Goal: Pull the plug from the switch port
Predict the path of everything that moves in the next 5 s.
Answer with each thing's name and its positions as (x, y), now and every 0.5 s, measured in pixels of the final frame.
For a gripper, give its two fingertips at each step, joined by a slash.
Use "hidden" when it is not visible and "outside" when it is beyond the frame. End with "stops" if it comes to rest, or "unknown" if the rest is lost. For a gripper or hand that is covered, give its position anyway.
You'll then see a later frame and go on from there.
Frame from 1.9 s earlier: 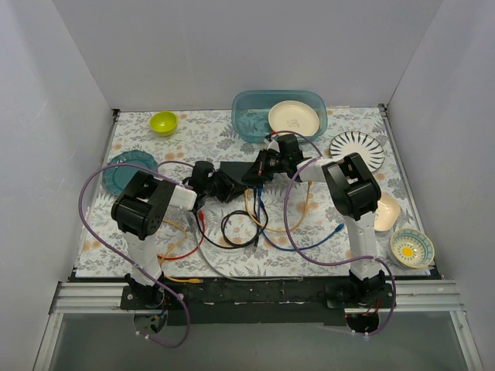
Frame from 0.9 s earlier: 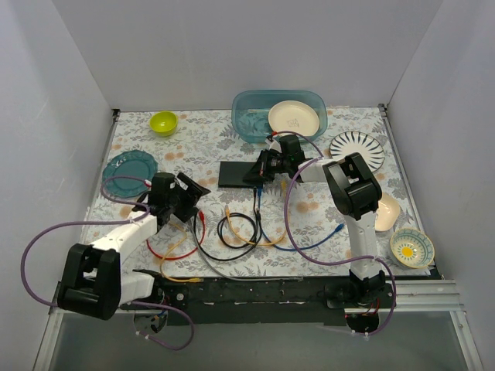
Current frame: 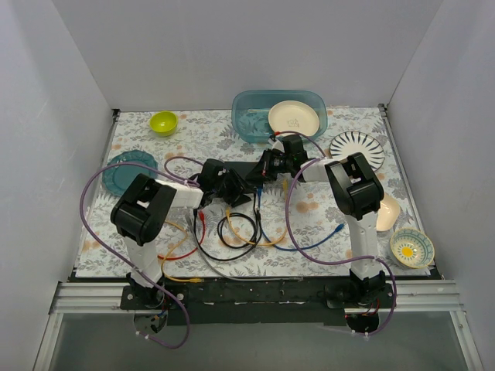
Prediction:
black ethernet cable: (230, 233) (230, 233) (230, 233) (230, 233) (230, 233) (230, 233) (230, 233) (230, 236) (224, 246) stops
robot's left gripper: (250, 199)/(256, 192) (252, 193)/(255, 187) (251, 192)/(255, 186) (250, 189)/(253, 184) (250, 189)/(254, 185) (251, 190)/(254, 185) (253, 189)/(255, 186) (249, 198)/(250, 196) (211, 210)/(213, 208) (222, 181)/(230, 172) (252, 195)/(259, 190)

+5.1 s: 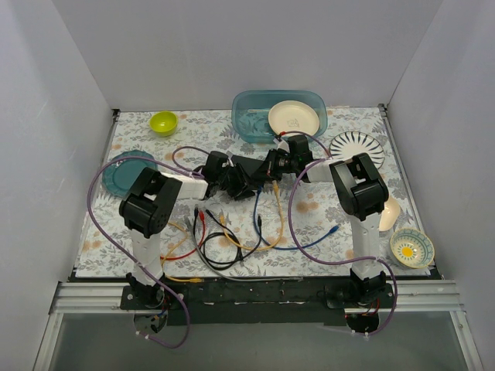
yellow ethernet cable: (256, 224) (256, 224) (256, 224) (256, 224) (256, 226) (254, 231) (254, 231) (254, 231) (235, 232) (182, 234) (181, 230)
black ethernet cable: (224, 244) (224, 244) (224, 244) (224, 244) (224, 244) (224, 245) (224, 245) (224, 245) (208, 244) (155, 242) (155, 244)
blue ethernet cable: (287, 229) (287, 229) (287, 229) (287, 230) (282, 237) (268, 240) (268, 240) (269, 240) (253, 244) (199, 255) (199, 254)
red ethernet cable: (176, 238) (176, 238) (176, 238) (176, 238) (176, 238) (176, 238) (176, 238) (176, 238) (166, 235) (129, 222) (125, 222)
gray ethernet cable: (232, 263) (232, 263) (232, 263) (232, 263) (232, 263) (232, 263) (232, 263) (232, 263) (229, 264) (215, 270) (215, 270)
yellow ethernet cable: (175, 250) (175, 250) (175, 250) (175, 250) (175, 250) (175, 250) (175, 250) (175, 250) (169, 251) (147, 255) (145, 254)
robot's left gripper: (254, 194)/(260, 188) (258, 190)/(261, 187) (258, 190)/(261, 186) (258, 190)/(260, 187) (248, 207)/(250, 204) (203, 205)/(218, 190) (219, 204)/(236, 193) (278, 253)/(291, 256) (249, 249)/(259, 245) (181, 259)/(190, 249) (185, 183)/(197, 169)
robot's right gripper: (252, 177)/(252, 177) (252, 177)/(252, 177) (252, 177)/(252, 177) (253, 177)/(253, 177) (253, 176)/(253, 176) (259, 175)/(260, 175) (283, 182)/(285, 183) (304, 194)/(305, 194) (310, 216)/(311, 216) (310, 229)/(311, 229) (307, 221)/(308, 221)

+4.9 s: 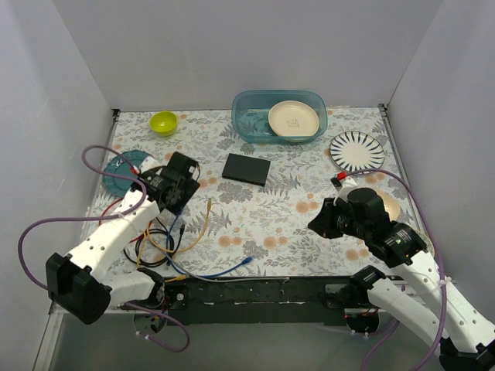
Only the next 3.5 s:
black network switch: (246, 169) (246, 169) (246, 169) (252, 174) (266, 214) (267, 219) stops
robot's left gripper: (179, 204)/(191, 189) (211, 164)/(220, 155) (210, 160)/(214, 154) (228, 169)/(231, 166) (239, 214)/(243, 211) (228, 203)/(244, 191) (221, 191)/(246, 178) (230, 199)/(255, 187)
robot's right gripper: (308, 224)/(310, 224) (292, 200)/(292, 200) (276, 169)/(276, 169) (275, 174)/(275, 174) (292, 212)/(292, 212) (293, 189)/(295, 189) (289, 187)/(317, 182) (314, 199)/(344, 196)

